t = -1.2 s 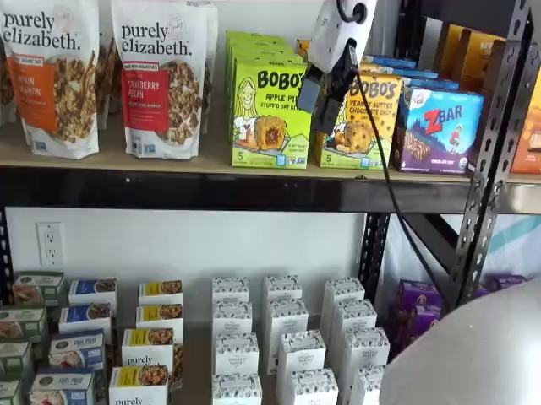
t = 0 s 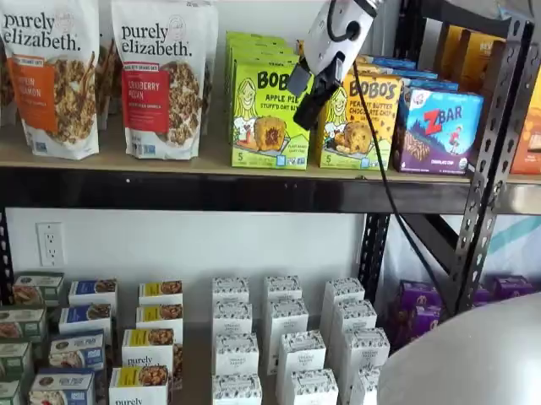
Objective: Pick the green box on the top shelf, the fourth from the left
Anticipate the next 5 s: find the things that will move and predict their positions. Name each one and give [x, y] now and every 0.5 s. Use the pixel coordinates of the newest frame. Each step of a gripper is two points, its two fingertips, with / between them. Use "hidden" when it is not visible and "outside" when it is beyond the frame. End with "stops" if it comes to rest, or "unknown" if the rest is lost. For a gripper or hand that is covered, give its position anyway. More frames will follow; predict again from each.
white gripper with black fingers: [301, 125]/[294, 92] [295, 99]/[289, 67] [292, 79]/[287, 51] [293, 74]/[288, 45] [295, 76]/[291, 47] [296, 83]/[290, 54] [296, 87]/[289, 59] [299, 90]/[290, 63] [301, 95]/[292, 70] [299, 102]/[291, 77] [297, 105]/[291, 82]

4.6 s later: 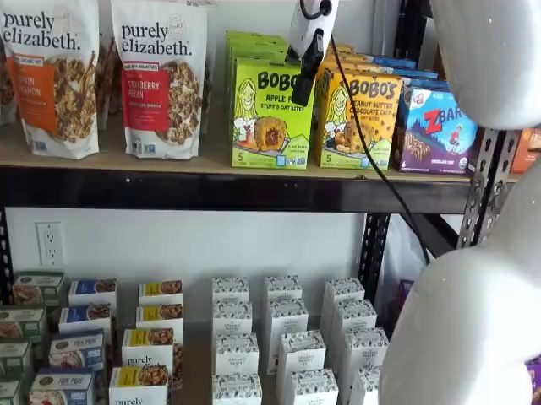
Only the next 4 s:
green Bobo's apple pie box: [271, 115] [273, 115] [273, 115] [274, 115] [274, 115] [274, 116] [278, 116] [287, 117] [297, 121]
white gripper with black fingers: [298, 104]/[291, 78] [296, 106]/[291, 83] [296, 106]/[291, 87] [295, 106]/[291, 94] [295, 106]/[292, 95] [295, 107]/[292, 96] [299, 107]/[295, 96] [309, 108]/[304, 97] [319, 111]/[314, 100]

